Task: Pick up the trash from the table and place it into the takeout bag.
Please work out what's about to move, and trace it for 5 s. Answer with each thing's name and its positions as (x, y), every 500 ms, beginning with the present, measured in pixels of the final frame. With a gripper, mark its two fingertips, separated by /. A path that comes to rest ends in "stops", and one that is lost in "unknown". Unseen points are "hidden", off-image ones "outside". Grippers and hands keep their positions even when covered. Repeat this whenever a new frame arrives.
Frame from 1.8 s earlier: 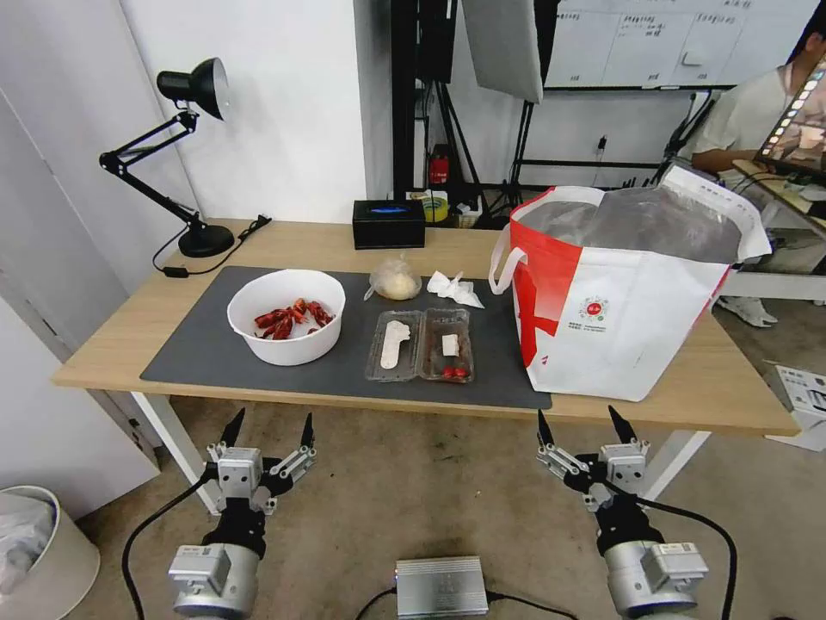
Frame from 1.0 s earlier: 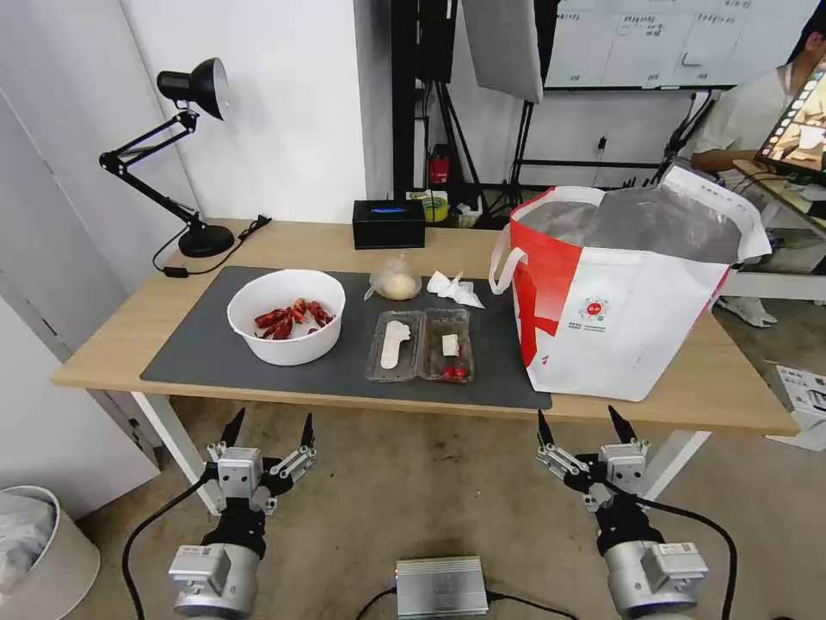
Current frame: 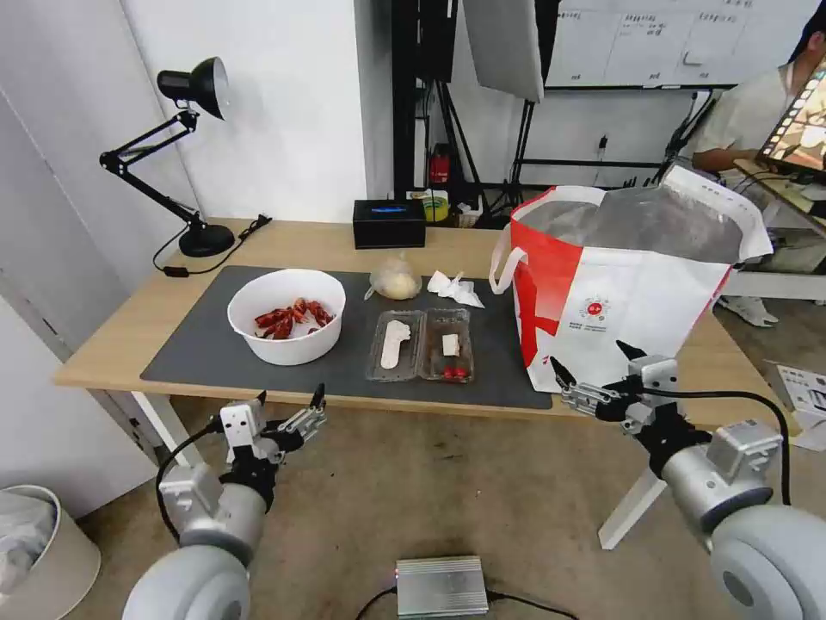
robot's left gripper: (265, 395)/(324, 385) (283, 382)/(340, 371) (288, 363)/(342, 350) (306, 368)/(349, 344) (337, 379)/(367, 343) (361, 396)/(384, 353) (362, 395)/(386, 353) (367, 389)/(389, 347) (378, 384)/(400, 343) (385, 386)/(407, 345) (390, 392)/(414, 352)
robot's right gripper: (620, 346)/(553, 361) (617, 325)/(549, 343) (610, 325)/(543, 346) (604, 330)/(537, 351) (601, 331)/(535, 352) (596, 334)/(531, 355) stops

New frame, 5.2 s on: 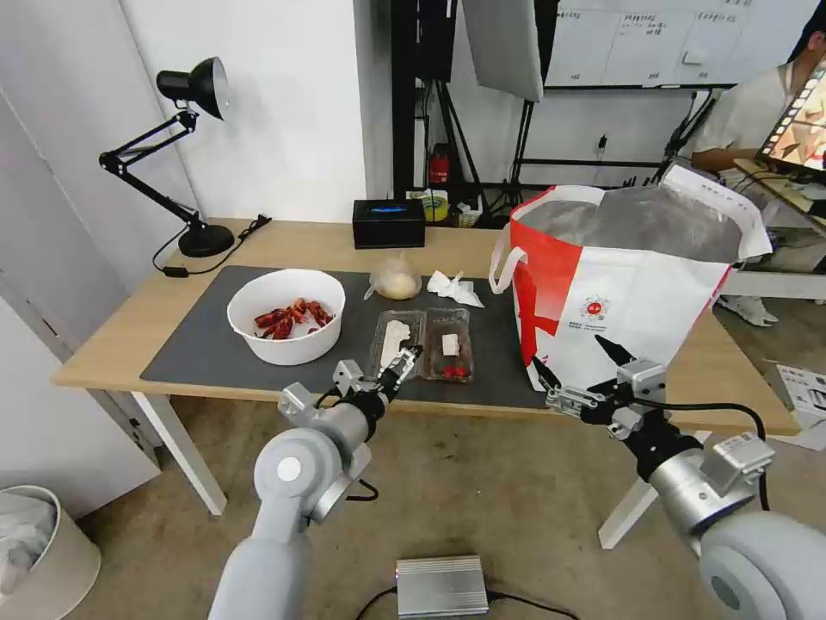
clear plastic clamshell box: (421, 345) (421, 345) (421, 345) (421, 345) (421, 343) (426, 339) (435, 339) (443, 340) stops
robot's left gripper: (399, 388)/(422, 347) (402, 389)/(426, 349) (404, 386)/(427, 345) (403, 382)/(424, 340) (393, 375)/(413, 333) (395, 359)/(414, 318) (398, 351)/(415, 310) (417, 355)/(436, 314) (424, 355)/(447, 315) (413, 327)/(436, 312) (456, 319)/(459, 320)

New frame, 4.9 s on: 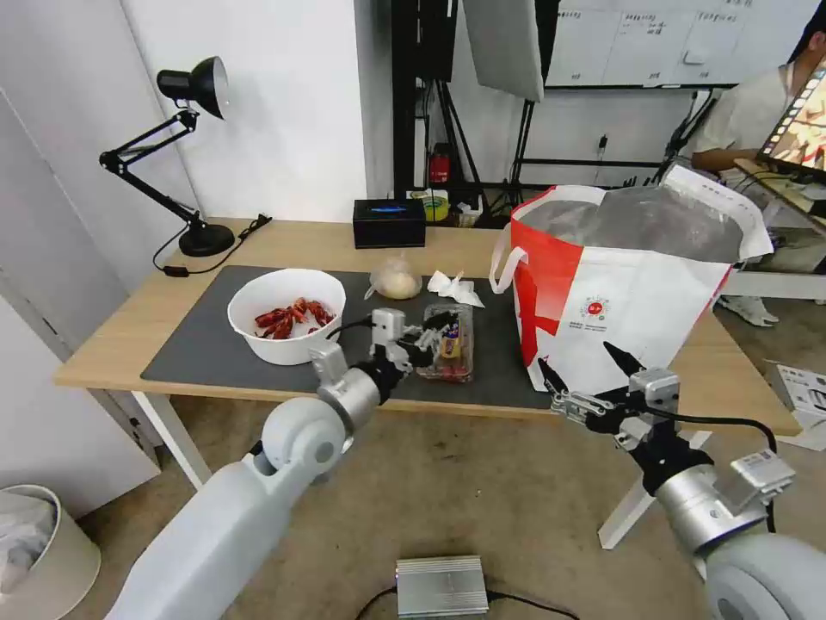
robot's left gripper: (448, 314)/(456, 315) (462, 340)/(463, 340) (454, 354)/(455, 354) (448, 353)/(448, 353) stops
robot's right gripper: (607, 347)/(541, 363) (604, 344)/(541, 357) (574, 343)/(523, 341) (546, 346)/(506, 327) (507, 335)/(469, 310) (497, 342)/(458, 317) (493, 338)/(454, 313) (483, 337)/(444, 312) (478, 342)/(439, 318) (471, 341)/(434, 316) (468, 344)/(430, 320)

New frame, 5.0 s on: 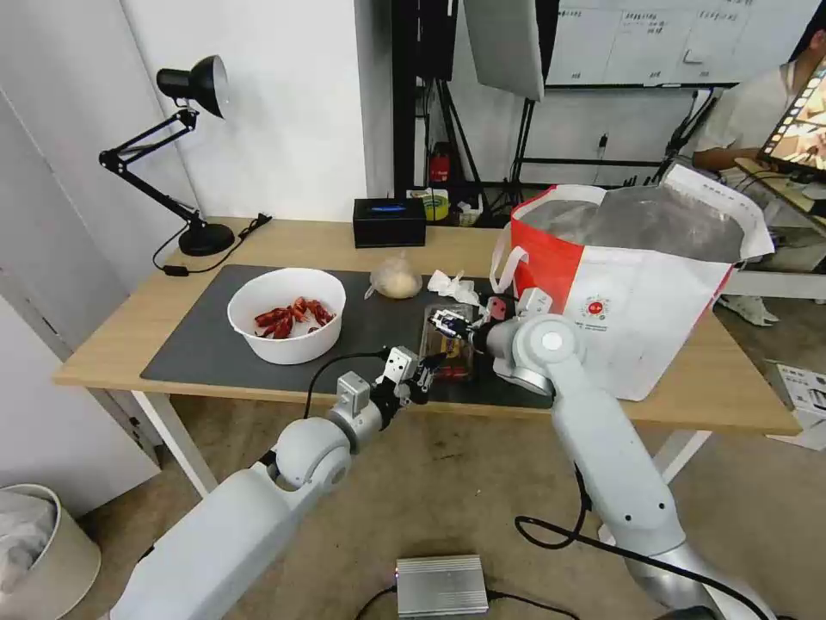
clear plastic clamshell box: (445, 342) (442, 342) (439, 342) (436, 342) (435, 340) (436, 331) (439, 301) (452, 235) (519, 187) (611, 164) (639, 171)
robot's left gripper: (444, 355)/(445, 355) (445, 355)/(445, 355) (446, 355)/(446, 355) (437, 345)/(437, 346) (401, 338)/(401, 338) (368, 353)/(368, 353) (337, 346)/(359, 352) (315, 363)/(365, 373) (312, 365)/(365, 375) (323, 368)/(376, 379) (326, 370)/(379, 381)
robot's right gripper: (468, 344)/(430, 320) (455, 340)/(435, 326) (449, 332)/(448, 331) (452, 334)/(452, 334) (450, 326)/(450, 326) (450, 313)/(450, 313) (452, 284)/(452, 284) (468, 220)/(468, 220) (550, 158)/(550, 158) (640, 149)/(640, 149) (664, 154)/(664, 154)

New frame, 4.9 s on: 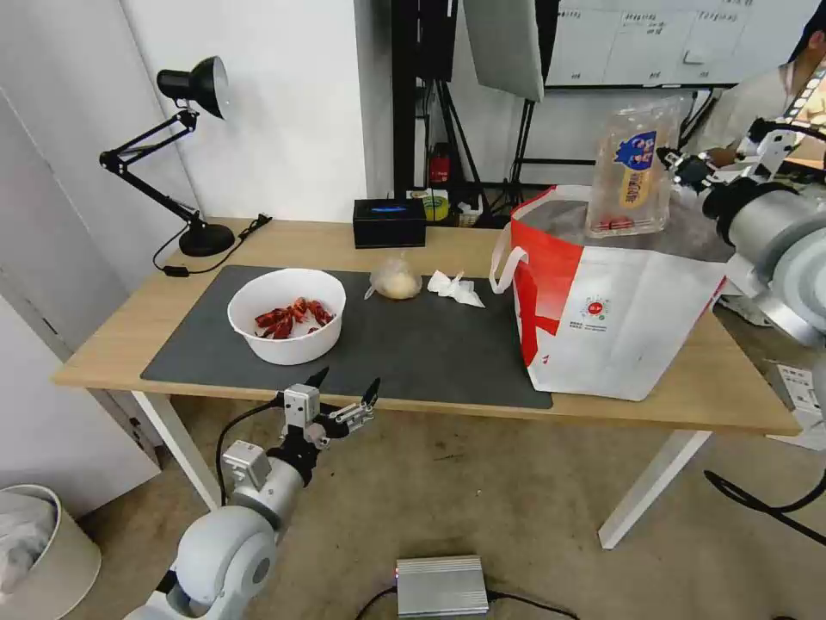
clear plastic clamshell box: (635, 168) (653, 185) (640, 202) hidden hidden hidden hidden hidden hidden hidden hidden
robot's left gripper: (325, 371)/(379, 381) (326, 370)/(380, 380) (326, 369)/(380, 380) (331, 369)/(384, 381) (324, 367)/(378, 378) (317, 367)/(372, 377) (301, 365)/(356, 376) (296, 368)/(351, 379) (298, 369)/(351, 379) (296, 369)/(349, 377) (292, 365)/(346, 374)
robot's right gripper: (661, 151)/(661, 151) (680, 168)/(679, 168) (666, 187)/(666, 186) (677, 195)/(651, 183) (681, 196)/(631, 170) (630, 208)/(578, 193) (577, 278)/(521, 289) (578, 320)/(523, 337) (571, 345)/(519, 362) (565, 350)/(513, 367) (559, 367)/(507, 383)

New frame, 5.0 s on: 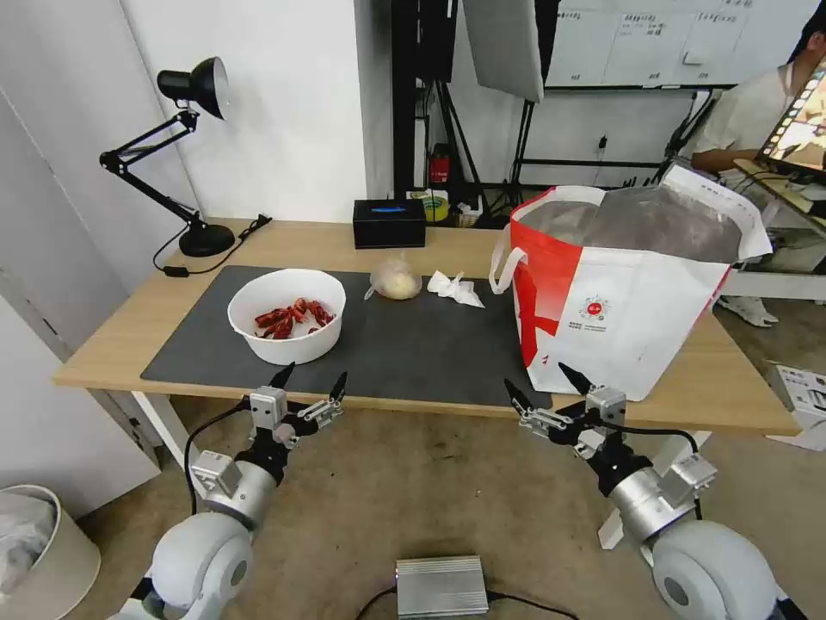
robot's left gripper: (292, 365)/(346, 374) (290, 366)/(345, 375) (288, 369)/(344, 378) (291, 378)/(346, 386) (298, 384)/(351, 392) (298, 388)/(351, 396) (300, 393)/(352, 401) (301, 394)/(354, 403) (301, 396)/(354, 405) (301, 391)/(354, 401) (300, 383)/(353, 392)
robot's right gripper: (559, 367)/(507, 383) (549, 371)/(497, 386) (504, 356)/(454, 371) (476, 327)/(427, 339) (465, 302)/(416, 312) (469, 286)/(420, 294) (483, 280)/(434, 287) (484, 271)/(436, 276) (481, 263)/(434, 268) stops

